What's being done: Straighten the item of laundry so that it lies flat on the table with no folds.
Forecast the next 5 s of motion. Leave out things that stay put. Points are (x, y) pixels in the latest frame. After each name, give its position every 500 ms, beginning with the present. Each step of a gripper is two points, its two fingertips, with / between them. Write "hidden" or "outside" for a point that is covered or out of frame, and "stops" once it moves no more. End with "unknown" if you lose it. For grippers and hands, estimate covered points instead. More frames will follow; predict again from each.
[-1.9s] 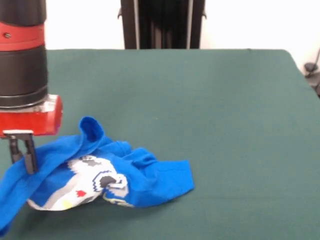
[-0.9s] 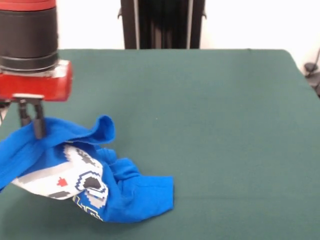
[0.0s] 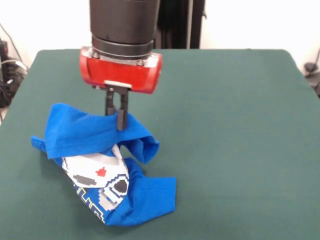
blue printed T-shirt: (106, 165) (115, 163) (147, 150) (203, 141) (226, 144) (223, 154) stops
gripper: (117, 126)/(117, 126) (141, 127)/(141, 127) (196, 116)/(196, 116) (254, 105)/(254, 105) (261, 103)/(261, 103) (256, 115)/(235, 104) (223, 124)/(205, 111) (54, 151)/(44, 134) outside outside (10, 188)/outside

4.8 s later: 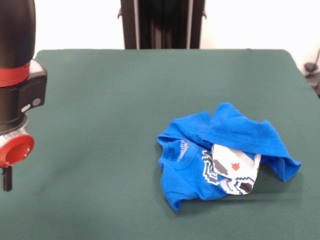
gripper: (5, 185)/outside (20, 193)/(6, 178) (33, 179)/(18, 164) (49, 178)/(30, 163) (67, 184)/(45, 172) (97, 196)/(72, 185) (163, 223)/(135, 213) (211, 221)/(183, 213) (217, 220)/(189, 212) (202, 207)/(172, 198) (196, 189)/(165, 180)

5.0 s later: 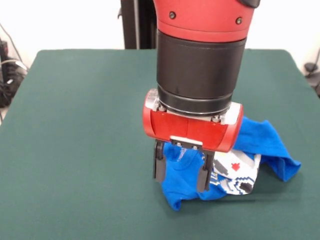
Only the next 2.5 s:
gripper: (196, 189)/(165, 180) (199, 185)/(168, 176) (200, 194)/(170, 186) (198, 211)/(169, 203) (196, 215)/(171, 208) (195, 215)/(171, 209)

